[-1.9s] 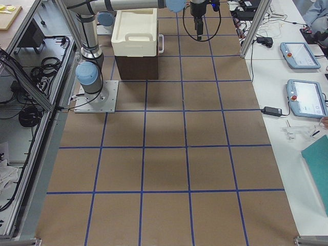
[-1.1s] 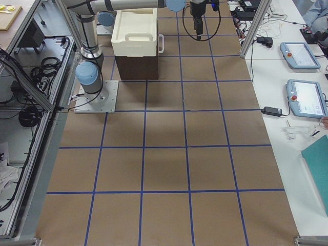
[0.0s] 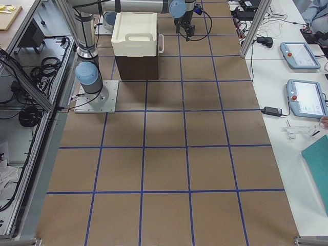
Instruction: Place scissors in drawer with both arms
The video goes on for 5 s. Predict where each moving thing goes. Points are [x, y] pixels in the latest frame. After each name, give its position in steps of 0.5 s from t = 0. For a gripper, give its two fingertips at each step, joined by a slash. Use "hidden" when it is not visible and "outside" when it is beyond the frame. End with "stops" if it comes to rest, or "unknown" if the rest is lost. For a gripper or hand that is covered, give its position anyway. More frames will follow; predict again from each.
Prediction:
robot's left gripper: outside outside outside outside [187, 5]/[177, 5] [188, 9]/[179, 8] [188, 10]/[180, 9] [186, 10]/[182, 9] [187, 8]/[184, 8] [187, 4]/[184, 4] outside
robot's right gripper: [178, 34]/[187, 41] [176, 36]/[186, 43] [178, 38]/[190, 42] [175, 37]/[188, 41] [171, 36]/[184, 39] [171, 38]/[184, 40] [170, 40]/[182, 42] [166, 42]/[178, 45] [164, 43]/[176, 46] stops

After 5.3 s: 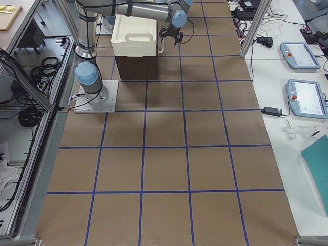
wooden drawer with white handle: [147, 45] [147, 45] [147, 45] [148, 45] [151, 45] [154, 45] [157, 45] [162, 46] [166, 46] [169, 46] [171, 47]
robot's right gripper: [162, 42]/[174, 46] [162, 43]/[174, 46] [162, 43]/[174, 47] [164, 44]/[175, 48] [166, 44]/[178, 47] [170, 45]/[182, 47] [173, 45]/[185, 47] [178, 45]/[190, 47] [182, 46]/[194, 47] [185, 46]/[197, 46] [187, 46]/[199, 47]

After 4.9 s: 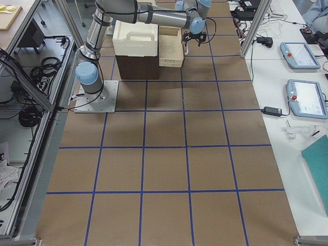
robot's left gripper: outside [183, 0]/outside [183, 0]/outside [183, 0]/outside [183, 0]/outside [184, 0]/outside [185, 1]/[182, 0] [187, 3]/[183, 3] [185, 9]/[181, 9] [180, 17]/[176, 16] [175, 27]/[171, 27]
robot's right gripper: [186, 46]/[198, 46] [188, 46]/[200, 46] [188, 46]/[200, 46] [188, 45]/[200, 46] [188, 38]/[201, 39] [188, 28]/[202, 31] [183, 26]/[194, 34] [180, 28]/[185, 38] [175, 25]/[178, 36] stops

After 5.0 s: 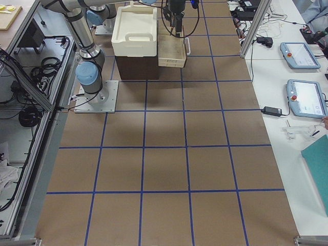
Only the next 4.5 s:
orange-handled scissors: [173, 27] [171, 31] [170, 35] [169, 39] [170, 41] stops
robot's left gripper: [175, 27]/[171, 27] [173, 37]/[169, 36] [171, 40]/[168, 40] [171, 40]/[167, 39] [173, 36]/[167, 36] [179, 23]/[174, 25] [185, 5]/[182, 10] outside/[183, 0] outside outside

